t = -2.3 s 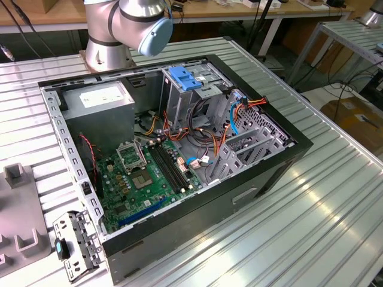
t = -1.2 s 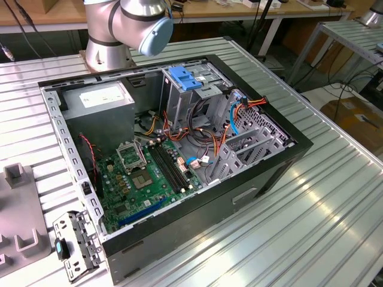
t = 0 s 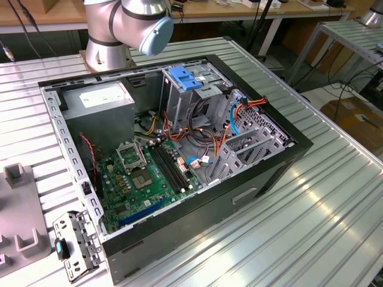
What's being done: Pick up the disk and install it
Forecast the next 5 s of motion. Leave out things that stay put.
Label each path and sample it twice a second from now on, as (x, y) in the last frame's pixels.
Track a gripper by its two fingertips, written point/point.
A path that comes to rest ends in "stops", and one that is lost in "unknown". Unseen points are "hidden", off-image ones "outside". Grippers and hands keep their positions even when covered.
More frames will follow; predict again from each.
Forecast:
hard disk in blue caddy: hidden hidden hidden hidden hidden hidden (2, 77) (4, 71) (6, 66) (8, 62) (11, 57)

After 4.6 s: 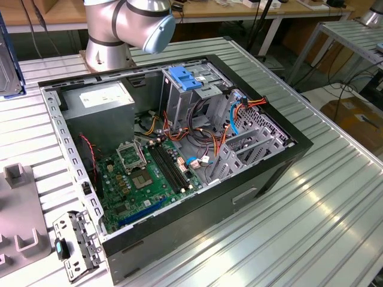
hard disk in blue caddy: (8, 61) (12, 56) (16, 51) (19, 46) (26, 42) (38, 41) (52, 39) (68, 37) (84, 36) (102, 34) (111, 35)
gripper: outside outside outside outside outside (1, 13)/(4, 24) (19, 12)/(23, 22) (38, 11)/(42, 21) (56, 10)/(61, 19) (73, 9)/(79, 18) (87, 10)/(93, 19)

